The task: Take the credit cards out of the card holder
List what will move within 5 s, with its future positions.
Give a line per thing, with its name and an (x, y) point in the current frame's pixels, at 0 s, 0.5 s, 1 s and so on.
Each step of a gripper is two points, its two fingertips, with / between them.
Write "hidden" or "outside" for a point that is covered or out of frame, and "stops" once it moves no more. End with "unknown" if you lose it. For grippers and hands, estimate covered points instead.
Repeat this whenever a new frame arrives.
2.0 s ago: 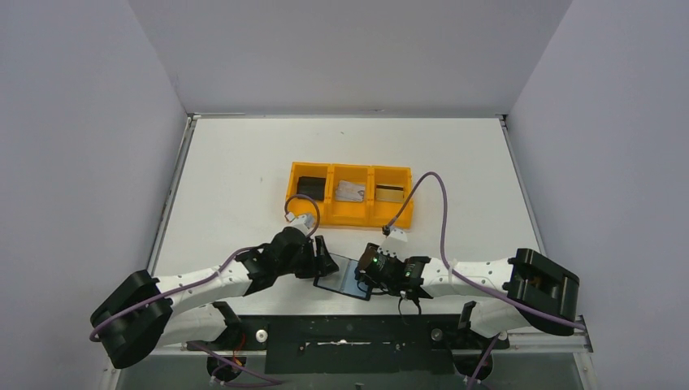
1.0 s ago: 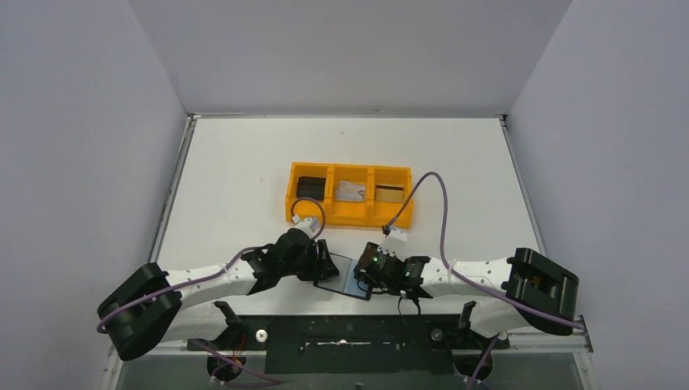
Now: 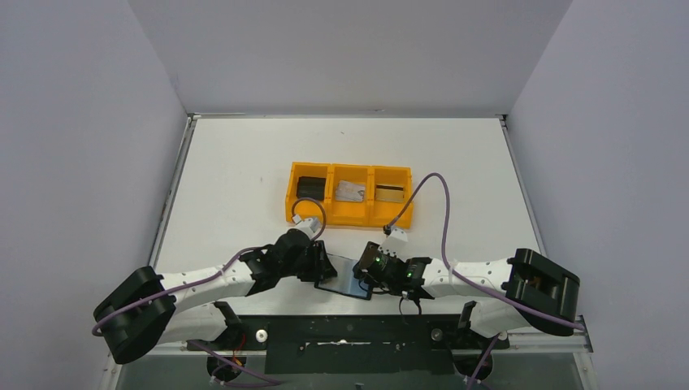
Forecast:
robot's left gripper: (331, 274)/(337, 274) (333, 273)/(342, 274) (335, 273)/(343, 274) (347, 270)/(354, 271) (350, 273)/(358, 274) (342, 270)/(350, 271) (340, 268)/(349, 269) (341, 270)/(349, 271) (351, 273)/(359, 275) (337, 266)/(347, 267) (337, 269)/(347, 269)

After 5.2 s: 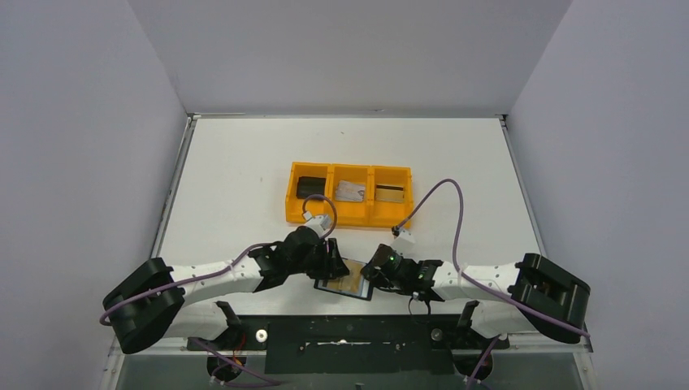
plain gold card: (354, 279) (352, 278) (350, 277) (346, 276) (340, 272) (333, 265) (328, 258) (323, 254) (327, 254) stops
robot's left gripper: (339, 271)/(349, 272) (340, 273)/(347, 274) (340, 275)/(345, 274) (342, 275)/(342, 275) (335, 272)/(335, 272) (328, 264)/(328, 264) (321, 255)/(321, 255) (317, 254)/(317, 254) (316, 258)/(316, 258) (325, 254)/(325, 254) (320, 249)/(320, 249)
robot's right gripper: (362, 272)/(364, 273) (361, 271)/(362, 271) (361, 271)/(361, 271) (361, 271)/(361, 271) (361, 270)/(362, 270) (365, 267)/(370, 269) (344, 260)/(348, 261) (347, 268)/(352, 269) (345, 253)/(360, 255) (337, 247)/(349, 246) (335, 249)/(342, 247)

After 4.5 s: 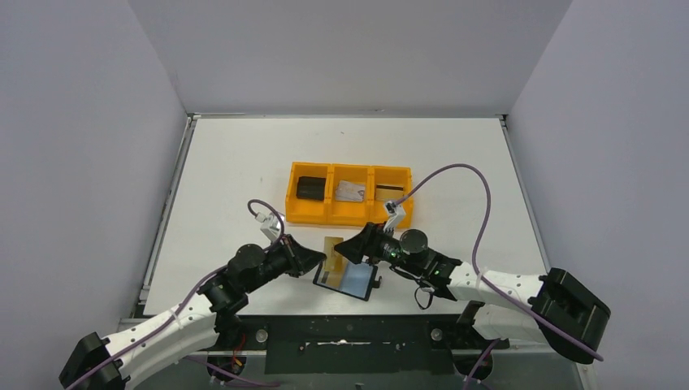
plain gold card: (333, 254) (332, 253) (334, 251) (344, 242) (355, 234) (361, 221) (367, 207) hidden hidden hidden hidden
robot's left gripper: (326, 255)/(326, 255) (321, 250)/(321, 250) (322, 254)/(322, 254) (314, 251)/(323, 249) (280, 224)/(302, 220) (254, 229)/(281, 224) (251, 232)/(279, 226) stops
robot's right gripper: (336, 245)/(348, 244) (334, 250)/(341, 248) (334, 252)/(334, 252) (337, 250)/(337, 250) (358, 235)/(358, 235) (366, 224)/(366, 224) (369, 209)/(369, 209) (387, 190)/(387, 190) (397, 191)/(397, 191) (392, 189)/(392, 189) (390, 184)/(390, 184)

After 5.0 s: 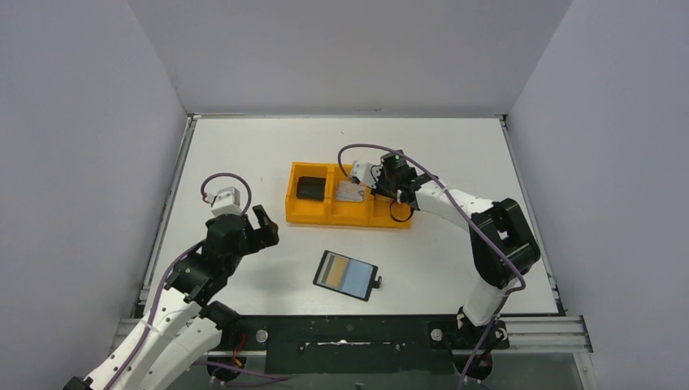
robot's left gripper: (247, 233)/(276, 226) (248, 234)/(276, 226) (248, 233)/(276, 226) (247, 233)/(275, 225) (248, 232)/(276, 225) (248, 232)/(276, 225) (248, 232)/(276, 225) (253, 234)/(280, 227) (276, 236)/(296, 233) (313, 254)/(321, 253) (322, 267)/(328, 268)
robot's right gripper: (390, 184)/(390, 184) (390, 187)/(390, 187) (386, 197)/(388, 190) (377, 173)/(391, 161) (346, 232)/(364, 231) (325, 255)/(340, 257) (330, 264)/(344, 266) (330, 264)/(337, 264) (331, 265)/(341, 263) (337, 273)/(342, 274) (342, 273)/(346, 275)

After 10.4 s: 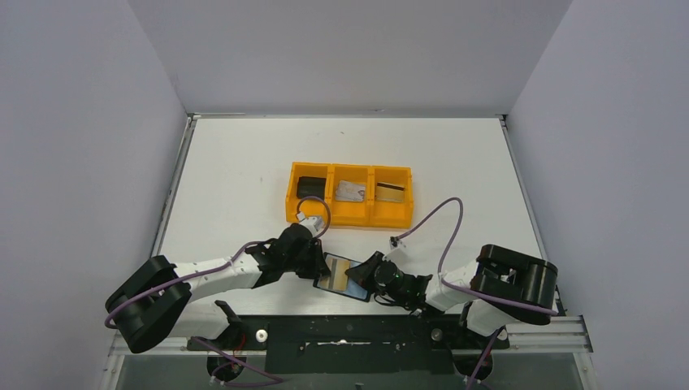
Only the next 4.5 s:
gold card with black stripe: (340, 276) (347, 277) (341, 276) (349, 275) (358, 275) (357, 276) (356, 277) (357, 276) (359, 274) (363, 271)
robot's left gripper: (330, 273)/(330, 273) (329, 273)/(329, 273) (331, 274)/(331, 274) (331, 273)/(331, 273) (322, 272)/(331, 273) (337, 271)/(347, 272) (345, 280)/(349, 280) (348, 281)/(349, 282) (348, 281)/(349, 282) (343, 267)/(349, 268)
robot's right gripper: (347, 272)/(347, 273) (354, 274)/(356, 275) (349, 274)/(349, 274) (359, 273)/(359, 273) (367, 269)/(367, 269) (364, 273)/(364, 273) (363, 272)/(363, 272) (363, 272)/(363, 273) (362, 273)/(362, 273) (370, 268)/(370, 268)

